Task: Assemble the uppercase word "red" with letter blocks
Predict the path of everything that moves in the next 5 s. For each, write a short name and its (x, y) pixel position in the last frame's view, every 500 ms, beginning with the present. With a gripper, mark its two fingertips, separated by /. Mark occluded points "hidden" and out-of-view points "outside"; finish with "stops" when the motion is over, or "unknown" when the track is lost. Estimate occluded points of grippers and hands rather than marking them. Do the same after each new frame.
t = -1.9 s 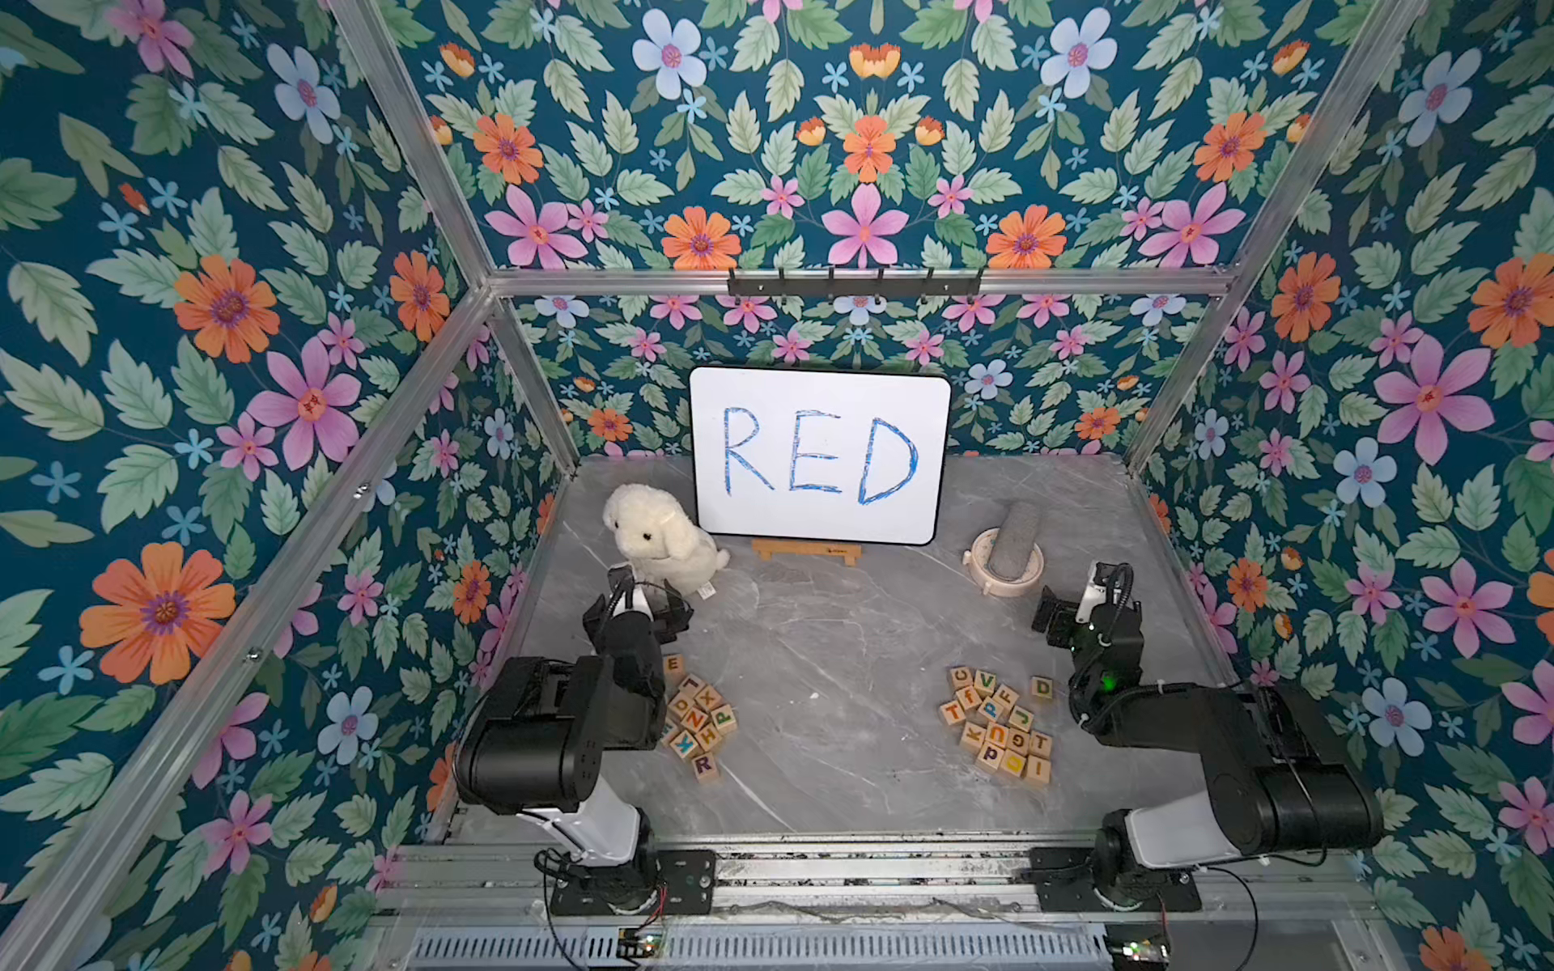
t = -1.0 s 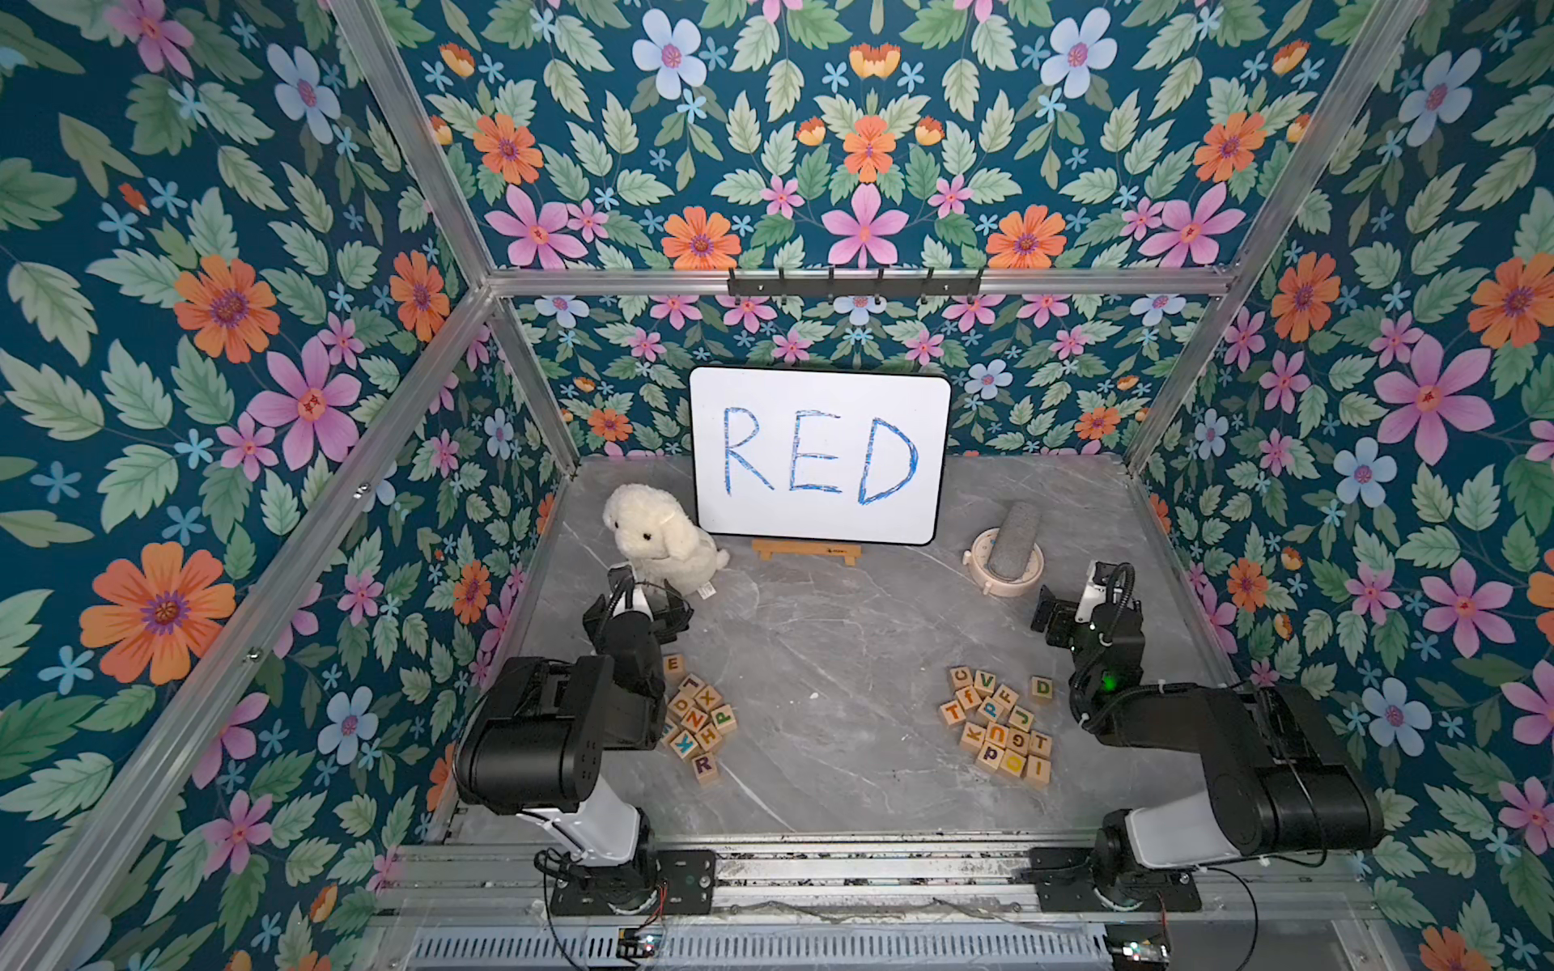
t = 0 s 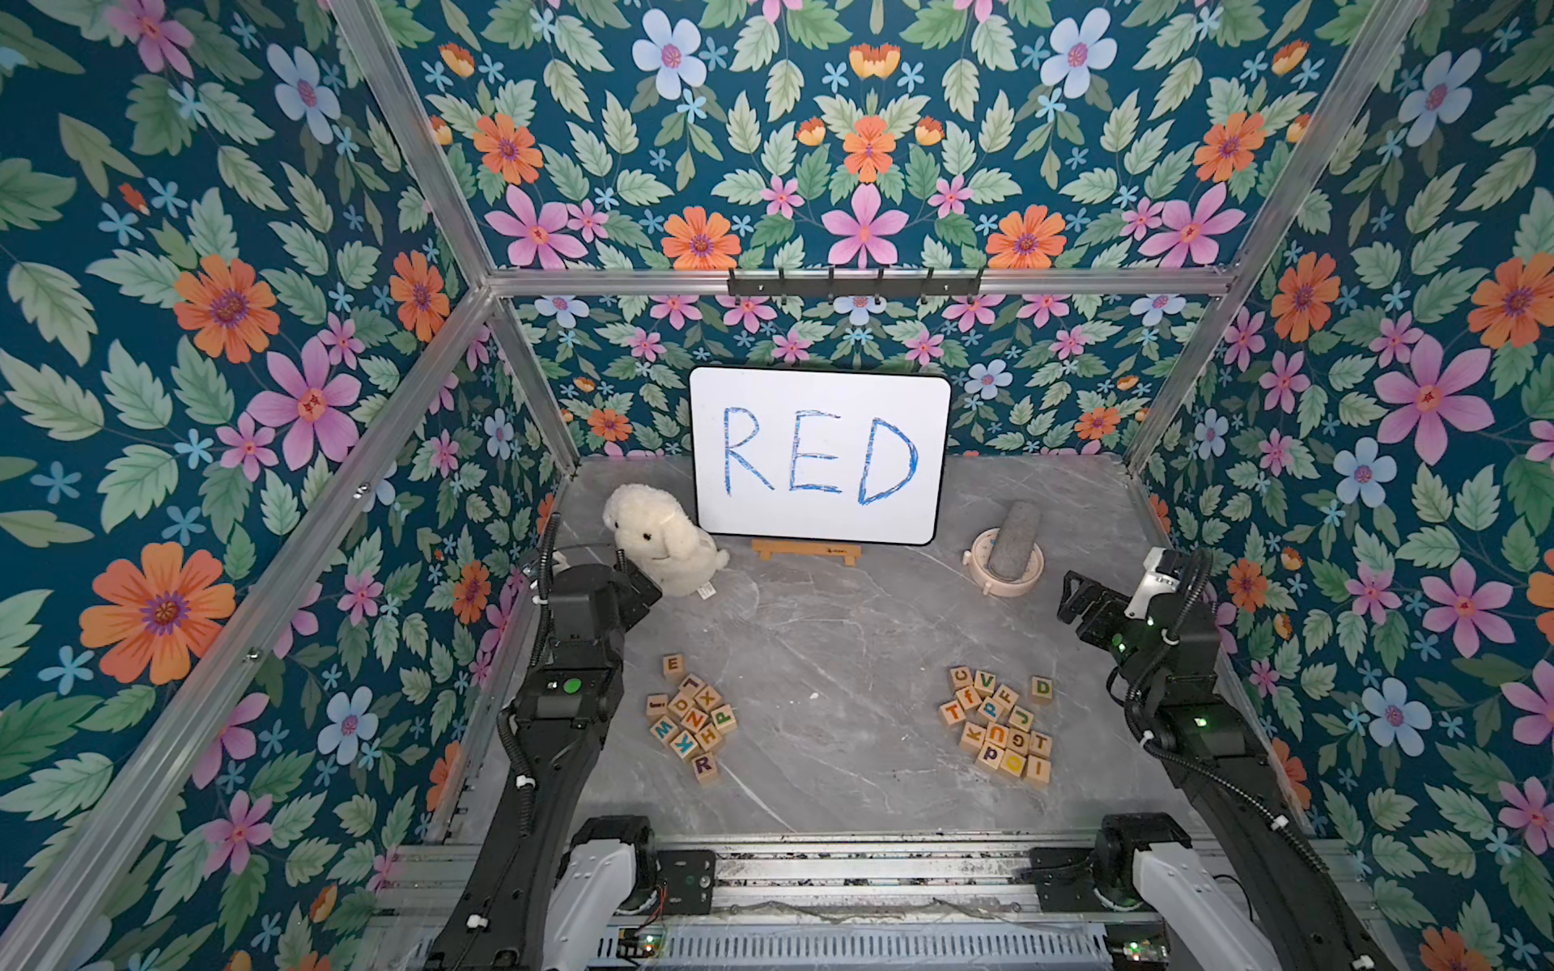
robot's left gripper: (581, 609)/(631, 565) (621, 653)/(661, 616) (663, 690)/(699, 655) (676, 725)/(715, 695) (688, 762)/(723, 739) (688, 769)/(722, 749) (692, 772)/(720, 757) (696, 771)/(722, 759) (705, 769)/(727, 758) (712, 773)/(729, 764) (766, 676)/(781, 668)
robot's right gripper: (1069, 574)/(1125, 597) (1015, 594)/(1066, 605) (1021, 653)/(1069, 674) (1020, 663)/(1065, 683) (1014, 665)/(1059, 685) (1012, 667)/(1058, 686) (1010, 668)/(1055, 686) (1011, 667)/(1056, 685) (1015, 666)/(1061, 685) (1017, 668)/(1063, 688) (1015, 655)/(1054, 675)

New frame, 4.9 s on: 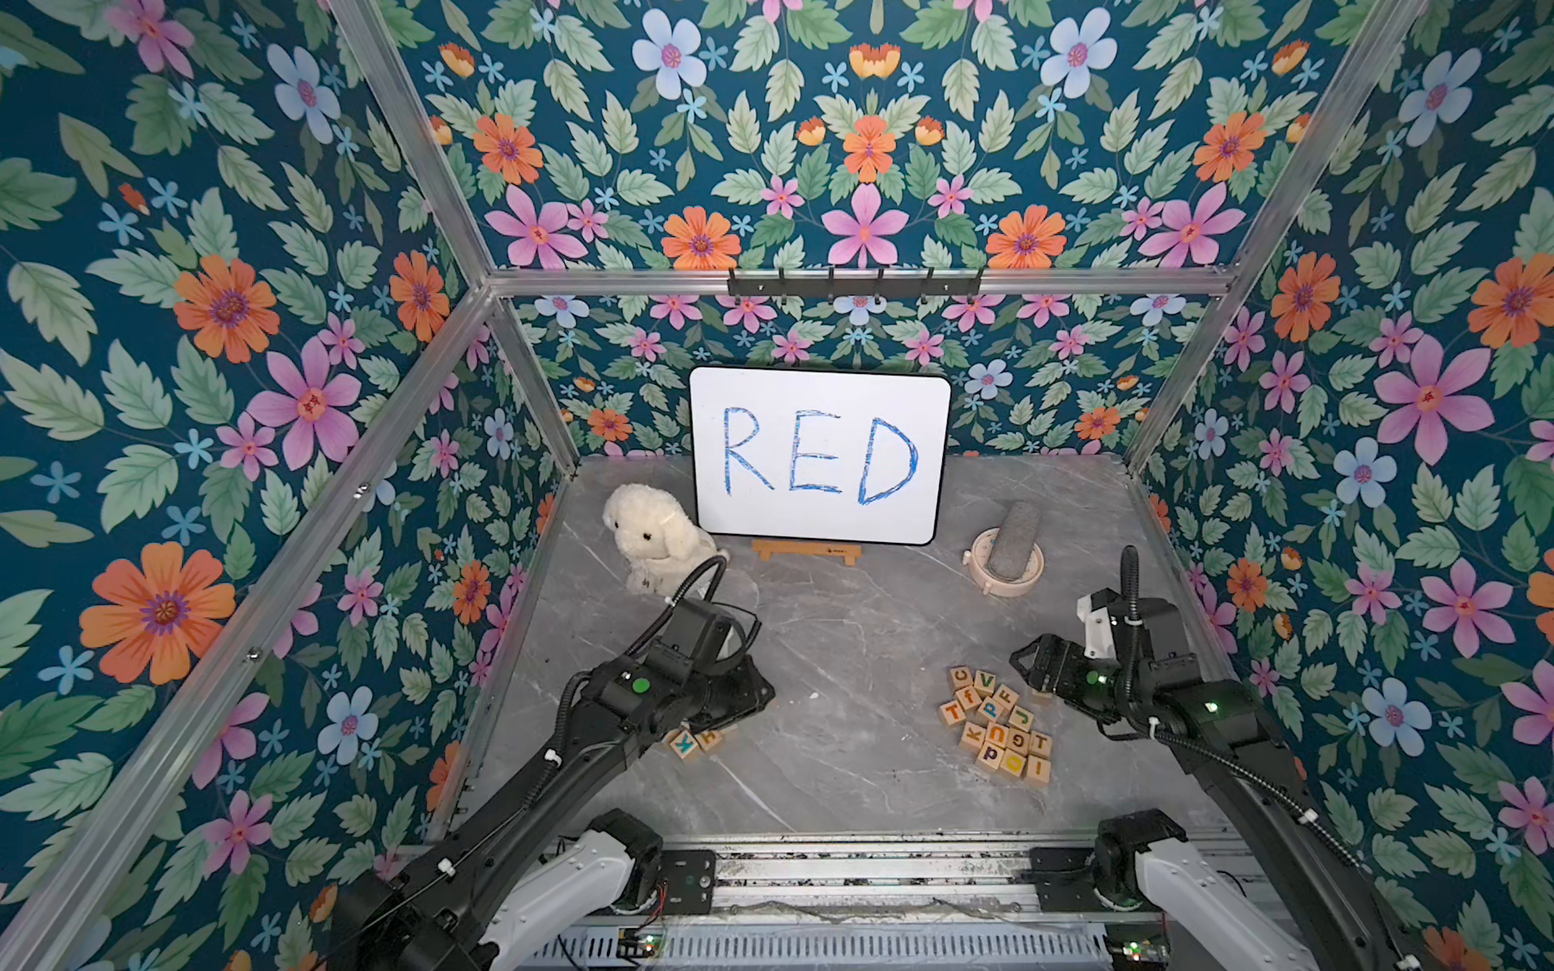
robot's left gripper: (757, 701)/(773, 694) (768, 633)/(786, 628) (783, 620)/(800, 619) (773, 620)/(789, 619) (764, 623)/(780, 623) (763, 622)/(782, 622) (758, 618)/(783, 618) (716, 598)/(776, 595) (645, 637)/(708, 616) (648, 673)/(694, 653) (652, 672)/(688, 656)
robot's right gripper: (1013, 658)/(1055, 678) (1006, 650)/(1043, 665) (965, 668)/(1004, 668) (947, 680)/(996, 668) (947, 680)/(997, 667) (946, 678)/(996, 666) (946, 679)/(996, 666) (947, 675)/(998, 663) (953, 649)/(1007, 644) (968, 651)/(1022, 650) (961, 660)/(1013, 652)

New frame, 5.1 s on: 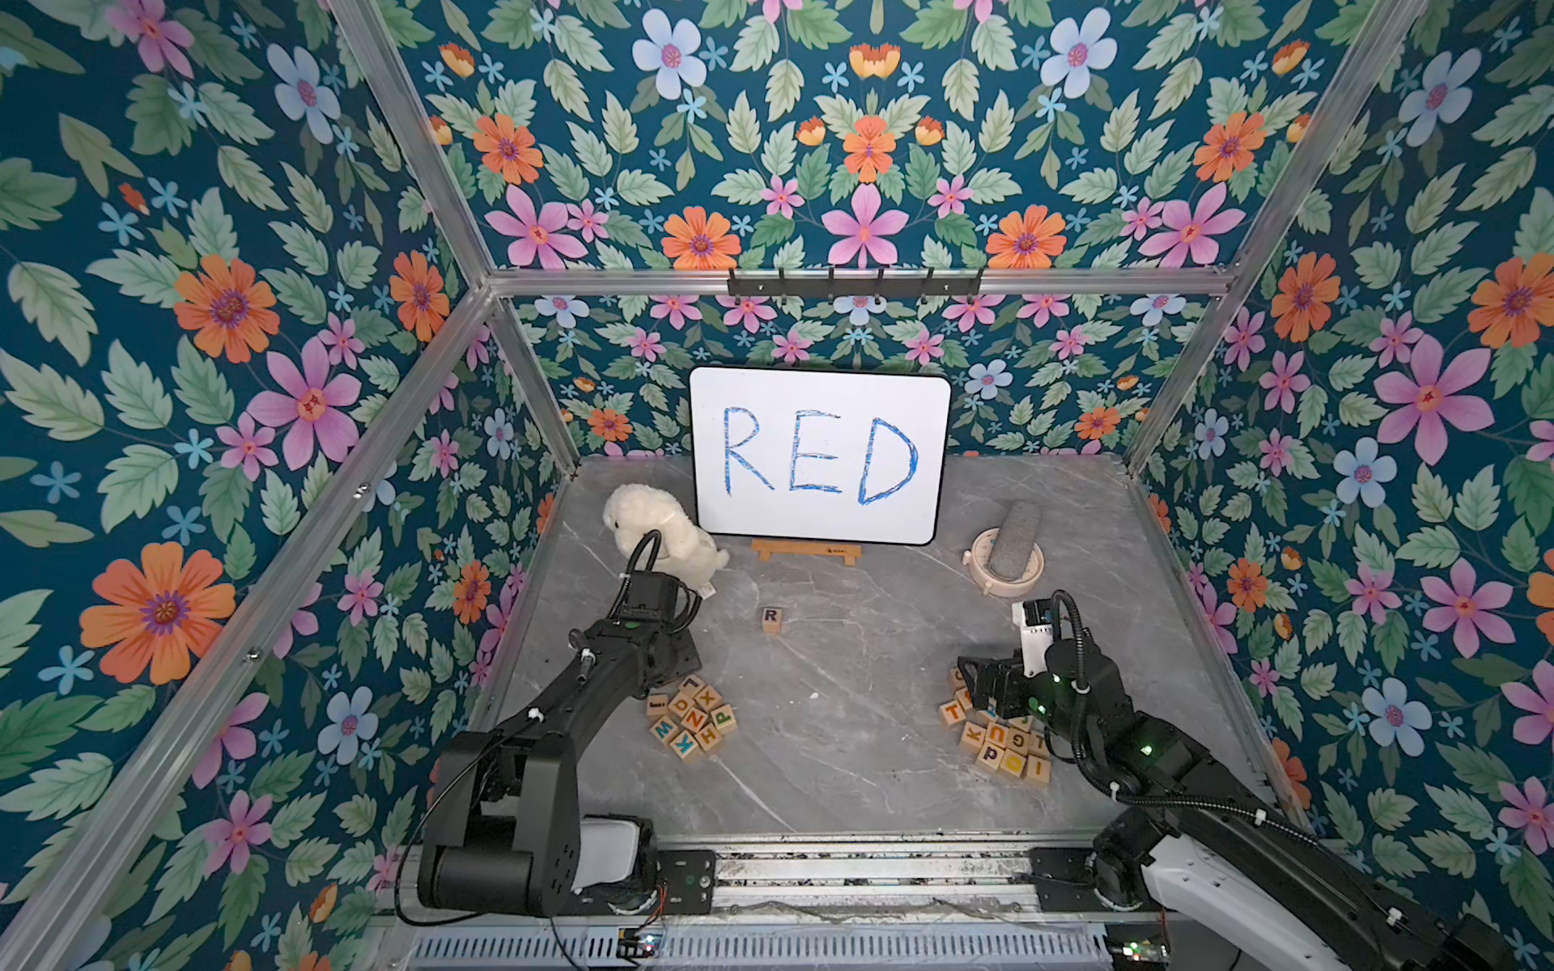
robot's left gripper: (654, 673)/(688, 658) (656, 672)/(687, 659) (662, 671)/(689, 660) (669, 668)/(687, 662) (674, 652)/(691, 645) (687, 626)/(704, 619) (683, 610)/(700, 604) (808, 605)/(826, 606) (807, 617)/(825, 619) (797, 620)/(814, 622) (790, 621)/(807, 622)
robot's right gripper: (960, 660)/(1012, 652) (961, 658)/(1012, 649) (958, 660)/(1007, 651) (963, 662)/(1012, 653) (963, 653)/(1011, 646) (938, 632)/(983, 625) (932, 632)/(977, 624) (969, 655)/(1020, 651) (977, 682)/(1029, 677) stops

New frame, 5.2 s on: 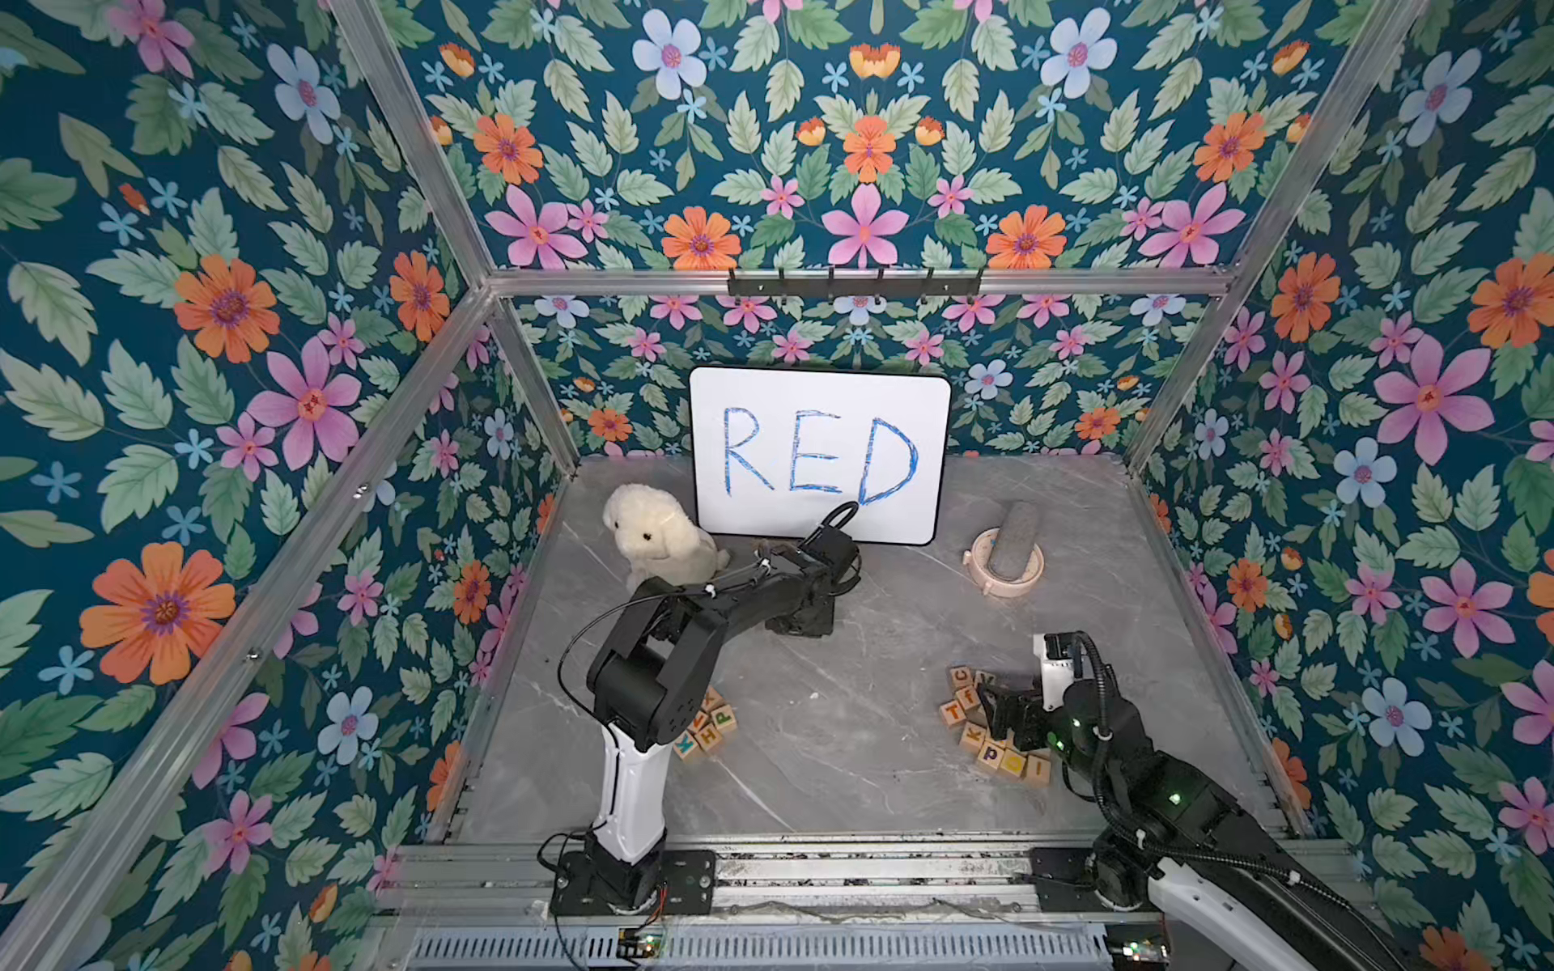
robot's left gripper: (789, 623)/(806, 625) (790, 619)/(807, 619) (791, 620)/(808, 621) (795, 626)/(812, 626) (790, 623)/(806, 624) (789, 621)/(805, 622) (794, 609)/(807, 609) (787, 620)/(804, 621) (786, 606)/(810, 607) (781, 579)/(805, 578) (796, 581)/(824, 580)
robot's right gripper: (979, 688)/(1030, 680) (978, 688)/(1030, 681) (978, 689)/(1030, 681) (978, 689)/(1030, 681) (978, 689)/(1029, 681) (977, 689)/(1029, 681) (978, 688)/(1029, 680) (978, 688)/(1029, 680) (978, 688)/(1030, 680) (1000, 667)/(1055, 672) (1025, 669)/(1082, 694)

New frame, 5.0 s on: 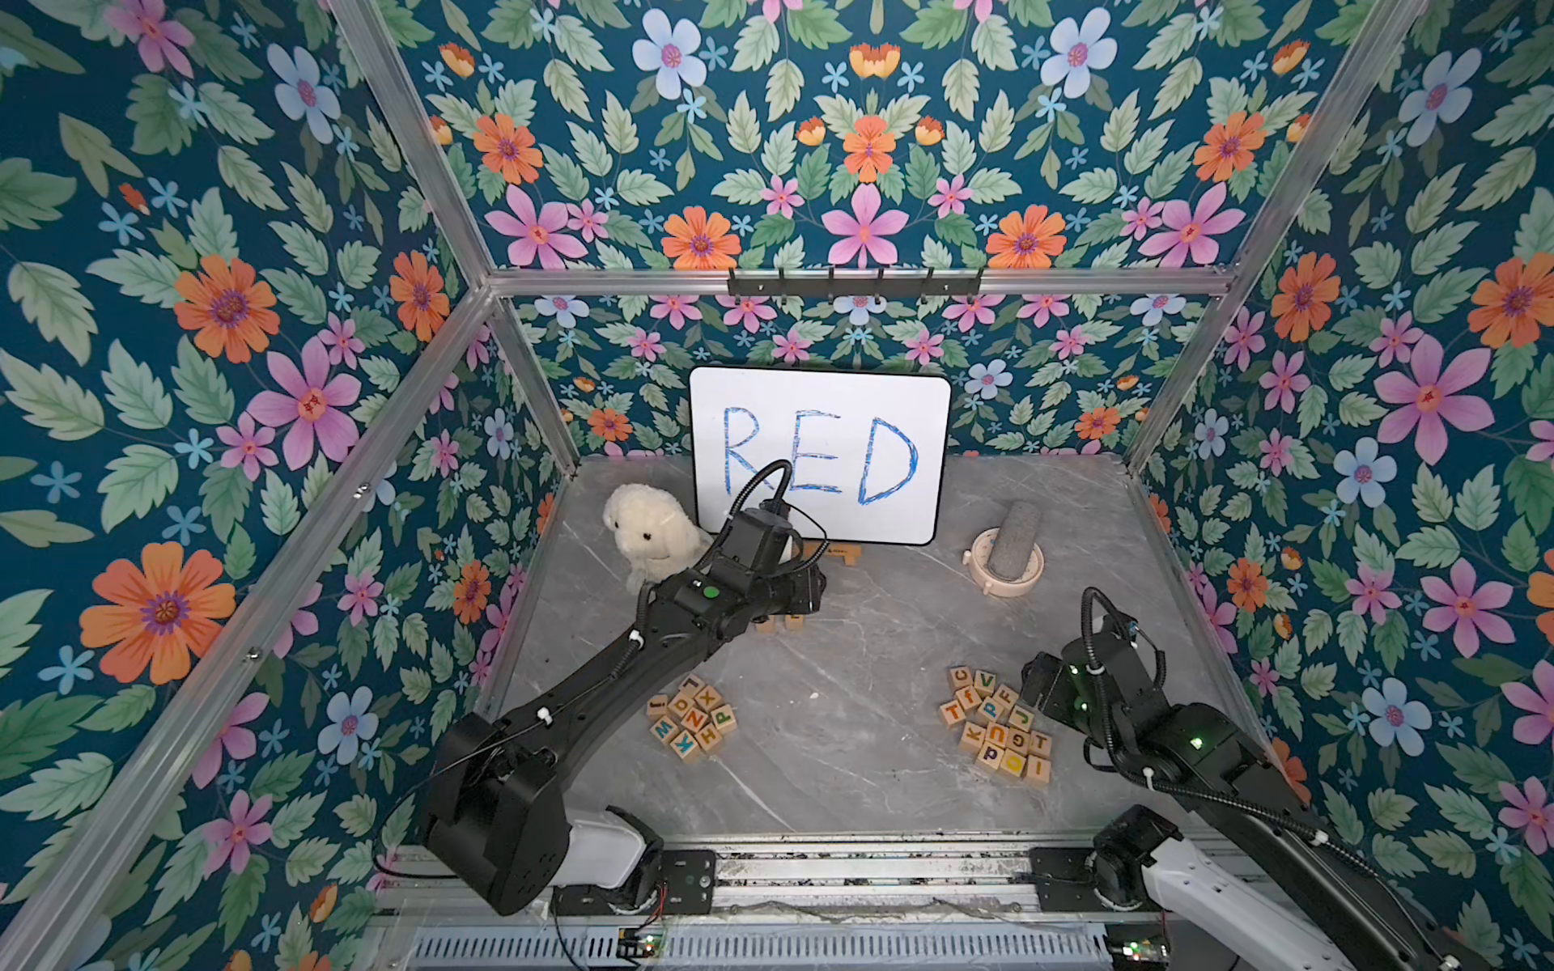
robot's left gripper: (796, 581)/(824, 580) (797, 627)/(820, 619) (804, 631)/(826, 623) (803, 636)/(826, 629) (799, 634)/(821, 628) (795, 628)/(818, 622) (779, 618)/(802, 614) (729, 635)/(754, 626) (726, 646)/(749, 635) stops
robot's right gripper: (1025, 669)/(1082, 694) (1031, 686)/(1072, 711) (1033, 680)/(1066, 696) (1026, 675)/(1055, 688) (1027, 678)/(1047, 687) (1029, 681)/(1045, 688) (1035, 623)/(1052, 629) (885, 593)/(901, 592) (832, 592)/(847, 592) (825, 608)/(840, 608) (820, 613)/(842, 614)

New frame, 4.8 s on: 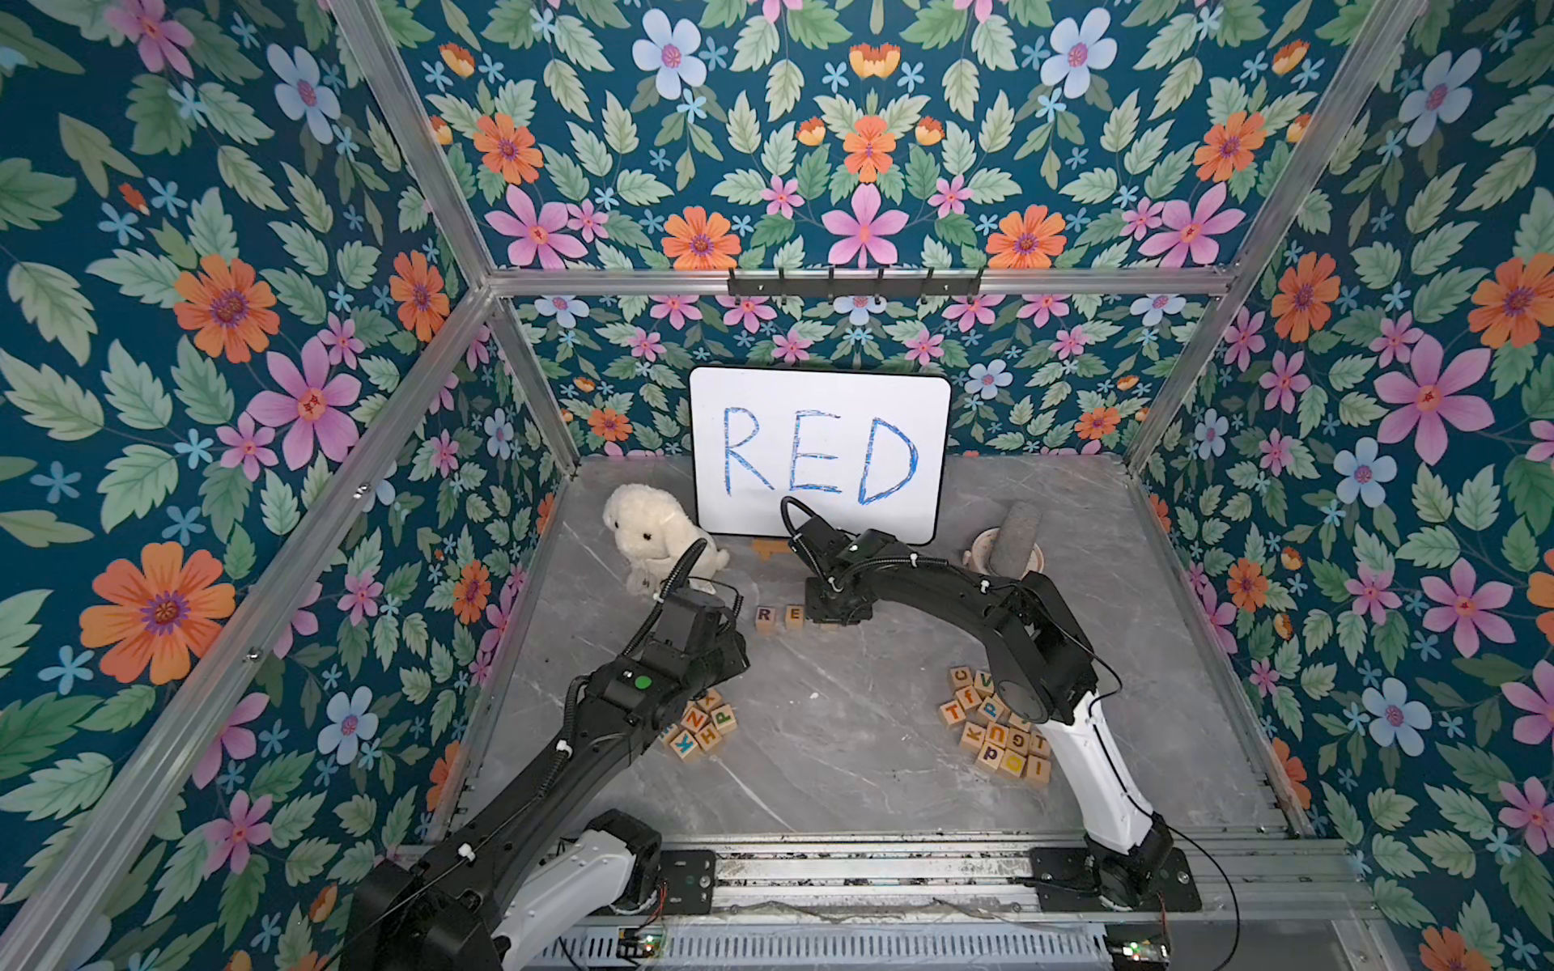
robot's left gripper: (719, 651)/(744, 640) (726, 658)/(751, 647) (728, 634)/(755, 624) (682, 599)/(736, 585) (619, 606)/(681, 581) (566, 661)/(624, 619) (540, 696)/(596, 652) (546, 663)/(603, 627) (565, 625)/(623, 599) (580, 603)/(637, 583) (601, 598)/(657, 585)
robot's right gripper: (824, 611)/(839, 611) (817, 617)/(847, 619) (831, 582)/(865, 586) (939, 594)/(986, 596) (1047, 565)/(1115, 578) (1076, 591)/(1142, 611) (1066, 604)/(1128, 624) (1076, 594)/(1136, 615) (1053, 598)/(1109, 611) stops

